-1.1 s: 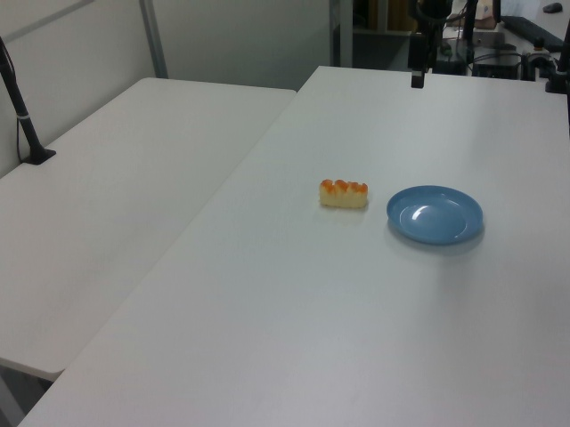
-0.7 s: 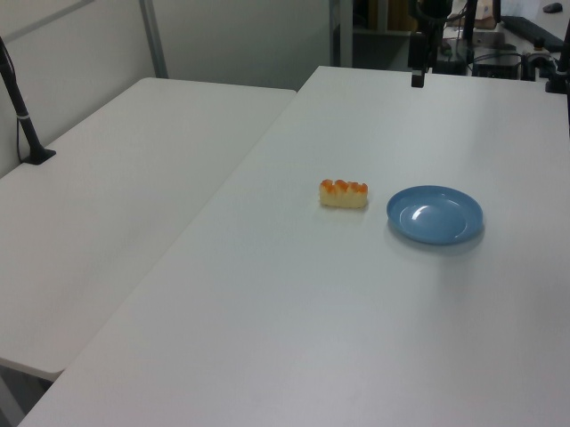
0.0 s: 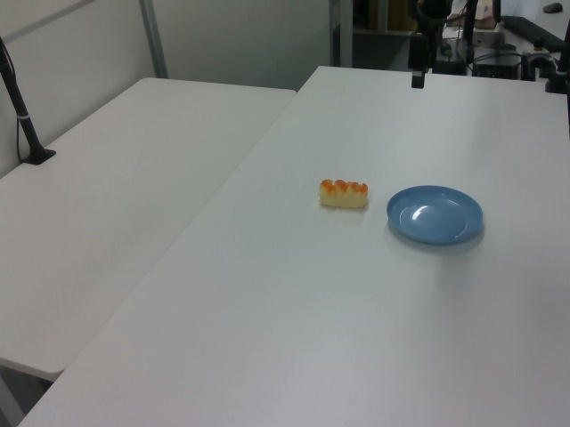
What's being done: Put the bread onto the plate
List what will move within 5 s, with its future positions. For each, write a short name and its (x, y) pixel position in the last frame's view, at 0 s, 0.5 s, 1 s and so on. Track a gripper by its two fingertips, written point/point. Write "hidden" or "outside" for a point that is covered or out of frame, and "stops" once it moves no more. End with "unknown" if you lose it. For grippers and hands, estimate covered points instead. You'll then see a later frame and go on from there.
yellow bread with orange top: (344, 194) (344, 194) (344, 194) (343, 194) (341, 195) (341, 195) (341, 194) (341, 190) (341, 170) (370, 130) (419, 168)
gripper: (429, 69)/(418, 88) (410, 80)/(399, 98) (370, 131)/(359, 150) (355, 172)/(344, 193) (349, 173)/(338, 193) (346, 171)/(336, 191) (347, 188)/(340, 203) (346, 192)/(341, 202) (344, 172)/(340, 179) (370, 126)/(366, 134) (416, 163)/(414, 172)

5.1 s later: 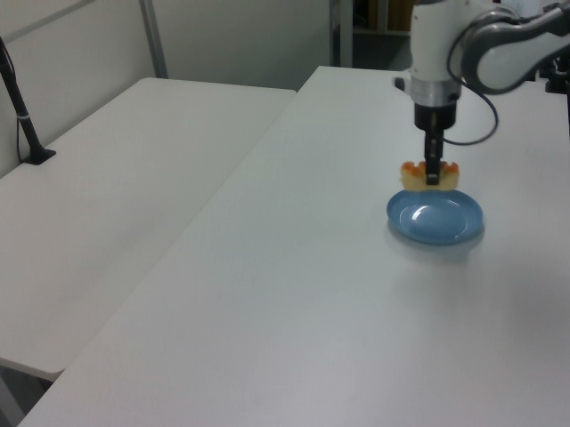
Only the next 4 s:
yellow bread with orange top: (429, 176) (433, 200) (430, 211) stops
gripper: (431, 174)/(430, 183) (437, 200)/(435, 209) (433, 212)/(431, 221) (433, 203)/(428, 225) (421, 171)/(414, 194) (423, 101)/(414, 123) (425, 69)/(414, 90) stops

